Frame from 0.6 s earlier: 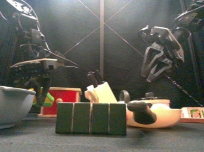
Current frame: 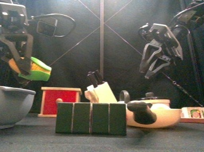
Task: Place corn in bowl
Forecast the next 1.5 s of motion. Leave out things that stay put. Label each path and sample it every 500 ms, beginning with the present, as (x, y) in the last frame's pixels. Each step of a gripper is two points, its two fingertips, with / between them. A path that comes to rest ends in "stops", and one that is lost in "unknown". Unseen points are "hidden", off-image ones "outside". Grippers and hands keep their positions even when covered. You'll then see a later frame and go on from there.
toy corn with green husk: (31, 69) (9, 72) (4, 79) hidden
left gripper: (26, 75)/(22, 83) (1, 74)/(1, 84) outside outside
right gripper: (141, 72)/(147, 78) (139, 69)/(145, 75) (141, 73)/(147, 79) (144, 77)/(149, 83)

